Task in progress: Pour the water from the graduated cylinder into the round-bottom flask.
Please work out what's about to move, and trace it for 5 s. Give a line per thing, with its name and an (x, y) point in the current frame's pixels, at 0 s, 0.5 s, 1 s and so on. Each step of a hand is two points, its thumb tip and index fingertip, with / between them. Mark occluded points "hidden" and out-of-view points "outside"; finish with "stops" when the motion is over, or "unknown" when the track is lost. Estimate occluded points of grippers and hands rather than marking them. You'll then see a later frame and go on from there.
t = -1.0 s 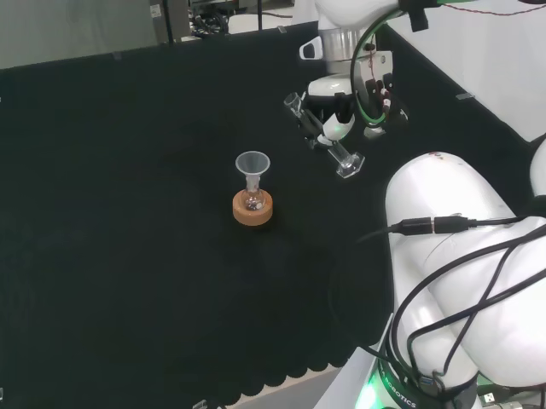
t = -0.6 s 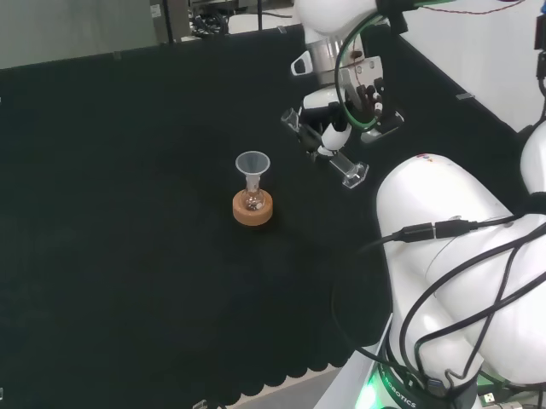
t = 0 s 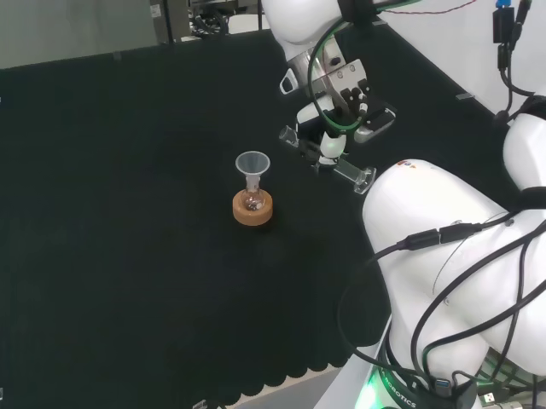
clear graduated cylinder: (327, 158) (325, 160) (322, 163) (320, 162) (319, 161) (318, 161) (317, 160) stops
five-fingered robot hand: (322, 170)/(305, 147) (322, 171)/(301, 151) (319, 175)/(298, 155) (317, 173)/(295, 155) (315, 172)/(292, 155) (314, 171)/(291, 155) stops

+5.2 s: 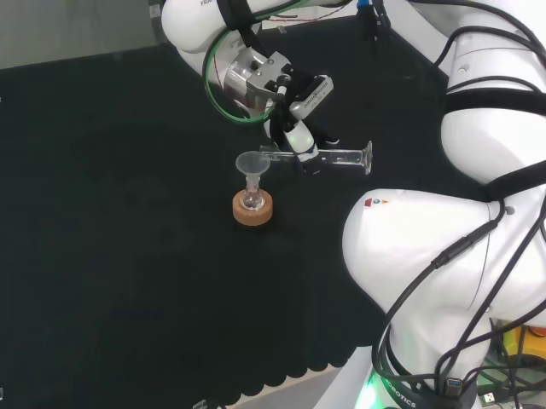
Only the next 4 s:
robot's hand: (317, 167) (315, 168) (317, 165) (316, 164) (315, 166) (315, 165) (312, 165) (309, 167) (306, 167)

